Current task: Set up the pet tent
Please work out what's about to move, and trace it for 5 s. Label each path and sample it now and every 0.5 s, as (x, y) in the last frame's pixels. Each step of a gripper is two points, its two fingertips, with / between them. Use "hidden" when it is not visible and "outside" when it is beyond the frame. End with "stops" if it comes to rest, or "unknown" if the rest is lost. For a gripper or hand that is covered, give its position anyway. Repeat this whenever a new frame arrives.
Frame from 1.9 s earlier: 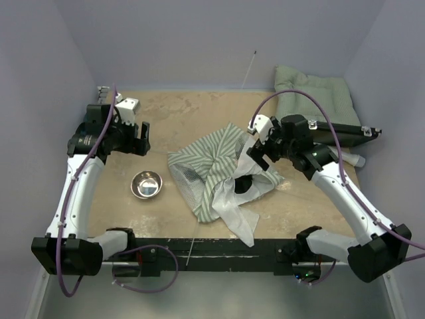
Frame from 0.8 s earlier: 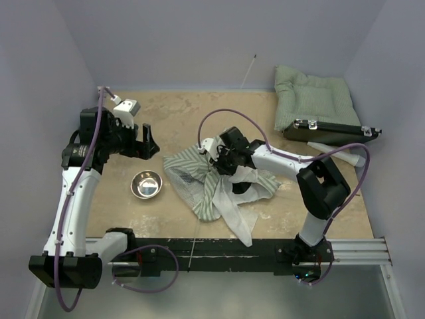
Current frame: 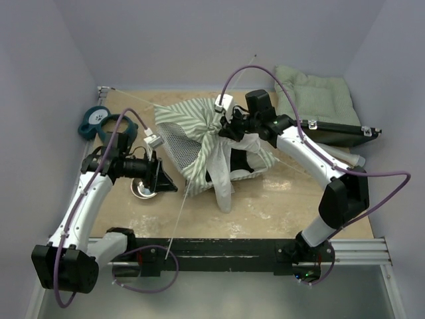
green striped pet tent with poles: (211, 147) (211, 138) (214, 125) (219, 118) (215, 121) (211, 126) (207, 130) (215, 144) (235, 140) (238, 145) (239, 145)
robot's left gripper: (172, 181)/(177, 188) (180, 197)/(183, 203) (180, 190)/(180, 190) (179, 179)/(179, 179) (179, 179)/(179, 179) (180, 177)/(180, 177) (181, 175)/(181, 175) (179, 177)/(180, 179) (174, 171)/(178, 178) (167, 155)/(171, 163) (167, 152)/(171, 159)
robot's right gripper: (221, 133)/(221, 132) (222, 123)/(222, 123) (225, 115)/(226, 114) (226, 135)/(233, 113) (228, 153)/(227, 125) (205, 154)/(202, 129) (187, 165)/(181, 146) (177, 163)/(177, 162) (197, 144)/(197, 144) (200, 143)/(198, 129) (172, 156)/(169, 144)

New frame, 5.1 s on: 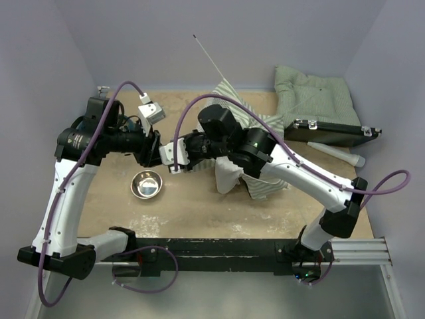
green striped pet tent with poles: (239, 145) (239, 146) (241, 147) (241, 147) (243, 147) (244, 145) (245, 141) (245, 136) (246, 134) (243, 135) (232, 138)
robot's left gripper: (168, 152)/(172, 159) (164, 152)/(168, 160) (151, 150)/(156, 159) (160, 158)/(160, 158) (164, 157)/(164, 157) (148, 125)/(166, 143) (121, 107)/(146, 111) (171, 152)/(181, 164) (188, 142)/(197, 156) (199, 137)/(207, 150) (201, 140)/(202, 140)
robot's right gripper: (171, 154)/(169, 147) (167, 148)/(167, 148) (179, 150)/(179, 150) (179, 156)/(177, 144) (168, 154)/(168, 152) (174, 137)/(174, 137) (183, 110)/(183, 110) (181, 98)/(181, 97) (181, 92)/(181, 92) stops

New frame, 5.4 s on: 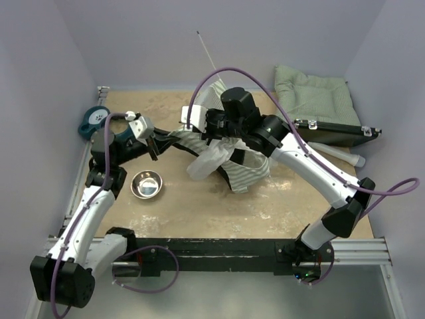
green striped pet tent with poles: (224, 141) (218, 145) (218, 147) (218, 148) (218, 147) (218, 148) stops
robot's left gripper: (178, 134)/(179, 136) (174, 140)/(174, 141) (173, 148)/(174, 149) (175, 147)/(175, 147) (172, 150)/(172, 151) (172, 150)/(172, 151) (171, 153)/(171, 154) stops
robot's right gripper: (197, 124)/(197, 124) (194, 136)/(194, 136) (192, 140)/(192, 140) (191, 143)/(191, 143) (196, 144)/(196, 144) (194, 144)/(194, 144) (193, 143)/(193, 143) (193, 142)/(193, 142) (193, 142)/(193, 142) stops

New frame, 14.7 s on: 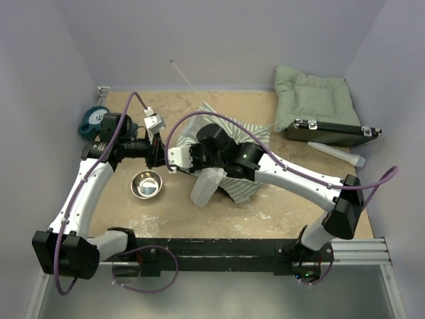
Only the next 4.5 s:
green striped pet tent with poles: (220, 155) (220, 154) (202, 164) stops
robot's left gripper: (177, 159)/(178, 160) (170, 161)/(170, 162) (145, 159)/(146, 160) (132, 151)/(140, 166) (140, 148)/(145, 158) (146, 151)/(148, 163) (152, 154)/(152, 162) (155, 155)/(155, 164) (155, 161)/(155, 162) (156, 161)/(156, 162)
robot's right gripper: (190, 153)/(190, 153) (198, 159)/(198, 158) (173, 164)/(173, 164) (172, 161)/(172, 161) (173, 163)/(173, 163) (173, 162)/(173, 162) (174, 164)/(174, 164) (174, 165)/(174, 165) (175, 164)/(176, 164) (176, 160)/(176, 160)

